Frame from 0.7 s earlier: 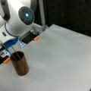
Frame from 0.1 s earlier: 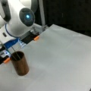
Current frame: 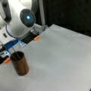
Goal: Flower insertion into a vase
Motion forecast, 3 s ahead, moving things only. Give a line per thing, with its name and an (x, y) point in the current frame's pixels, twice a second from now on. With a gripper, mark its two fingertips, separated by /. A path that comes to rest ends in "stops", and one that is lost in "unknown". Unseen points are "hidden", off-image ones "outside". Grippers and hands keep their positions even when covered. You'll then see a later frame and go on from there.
red tulip with green stem: (8, 40) (11, 44) (12, 44) (11, 45) (10, 45) stops
gripper: (6, 38)/(6, 38) (9, 43)/(10, 43) (12, 47)/(13, 46) (12, 49)/(21, 44) (23, 49)/(33, 41) (31, 40)/(41, 31) (41, 35)/(50, 28)

